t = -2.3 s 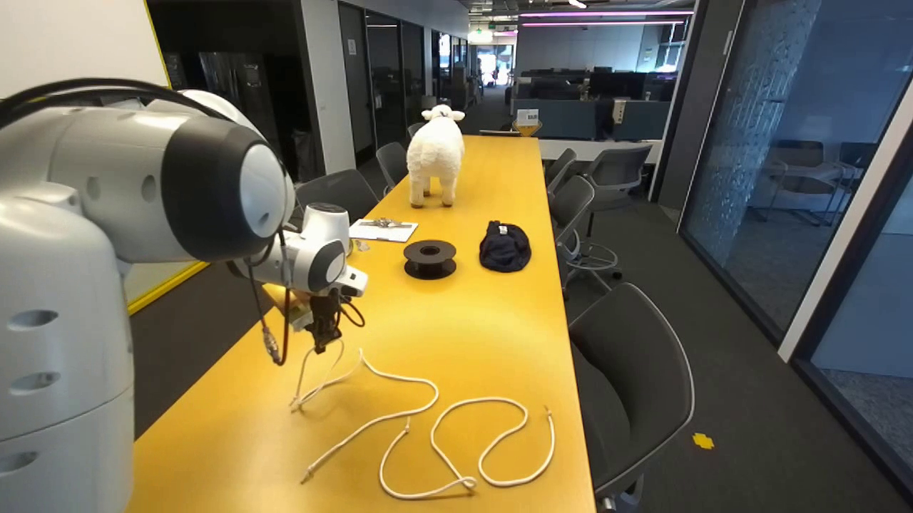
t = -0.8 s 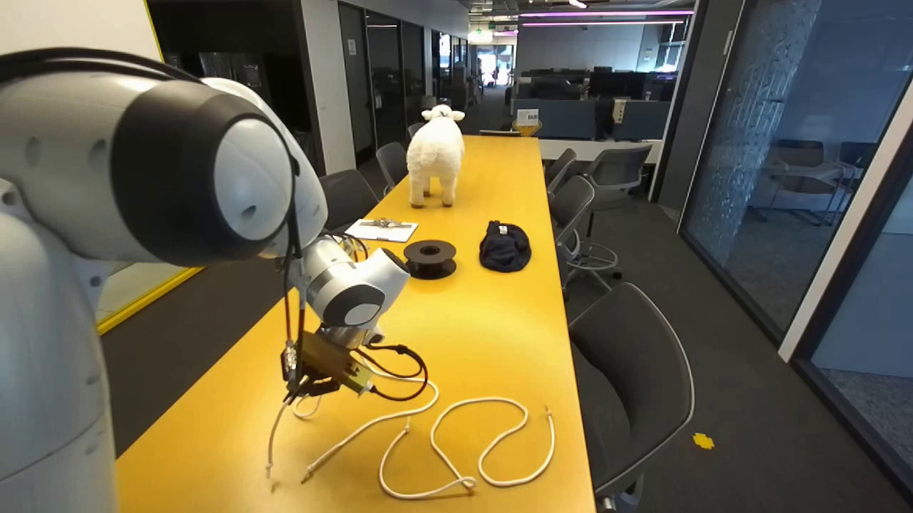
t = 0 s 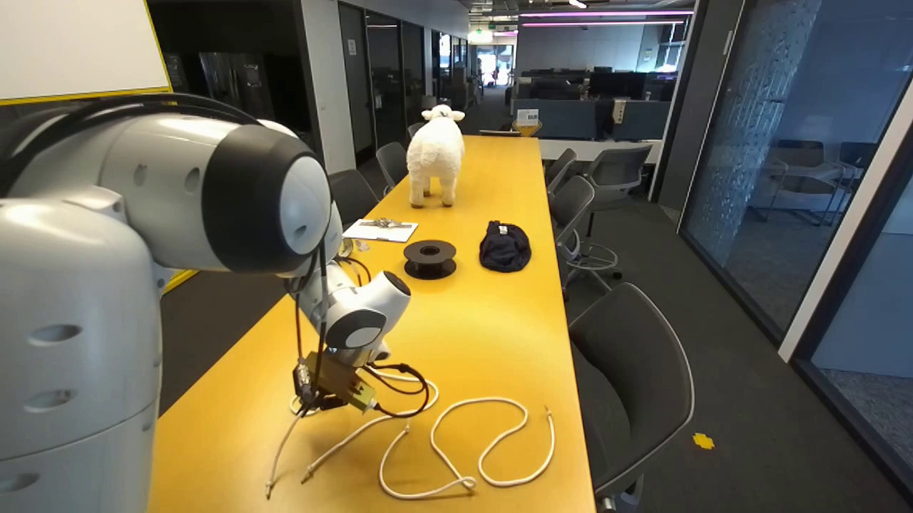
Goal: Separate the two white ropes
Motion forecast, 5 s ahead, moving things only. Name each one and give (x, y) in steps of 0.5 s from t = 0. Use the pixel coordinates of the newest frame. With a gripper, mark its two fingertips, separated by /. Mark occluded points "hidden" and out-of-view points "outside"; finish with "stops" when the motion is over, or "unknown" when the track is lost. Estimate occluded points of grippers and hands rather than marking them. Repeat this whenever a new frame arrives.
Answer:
gripper: (302, 415)/(300, 414) (307, 416)/(302, 413) (330, 411)/(304, 397) (350, 394)/(313, 382) (364, 374)/(327, 371) (383, 361)/(348, 362) (386, 361)/(352, 362) (383, 359)/(349, 360) (382, 356)/(348, 358) (380, 357)/(350, 358) (371, 359)/(360, 360)

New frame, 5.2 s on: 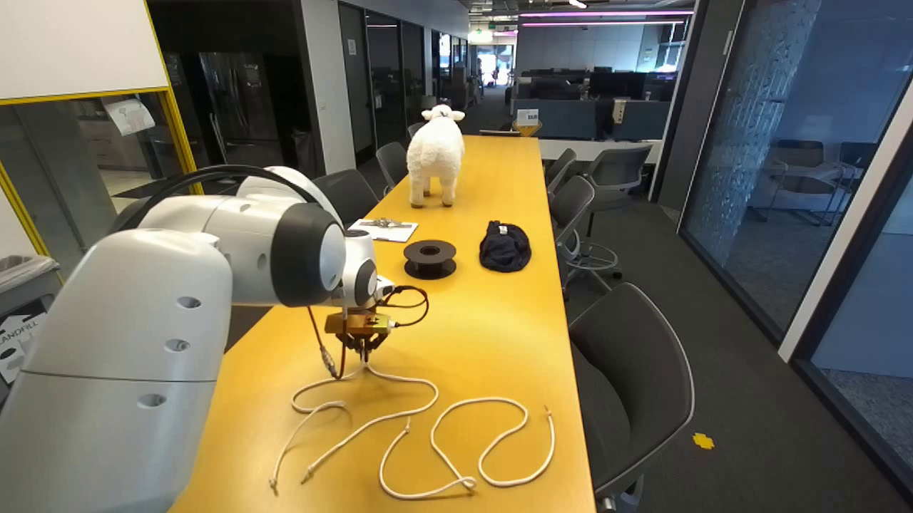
gripper: (367, 360)/(363, 360) (374, 359)/(372, 359) (388, 361)/(387, 361) (400, 368)/(399, 368) (408, 378)/(407, 377) (409, 378)/(408, 378) (409, 370)/(403, 366) (408, 358)/(397, 350) (403, 333)/(381, 329) (389, 340)/(357, 336) (372, 375)/(331, 368)

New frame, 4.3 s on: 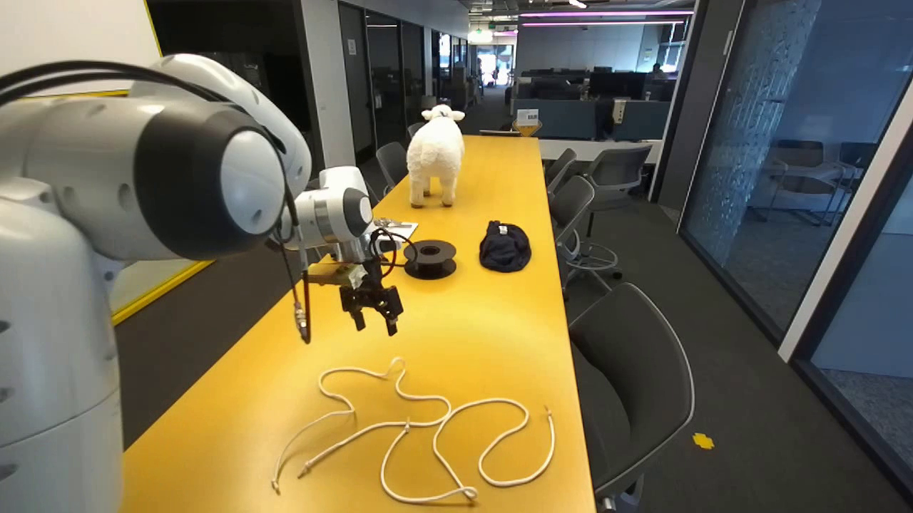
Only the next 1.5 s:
gripper: (394, 333)/(365, 329) (377, 364)/(339, 358) (365, 387)/(316, 380) (355, 399)/(299, 392)

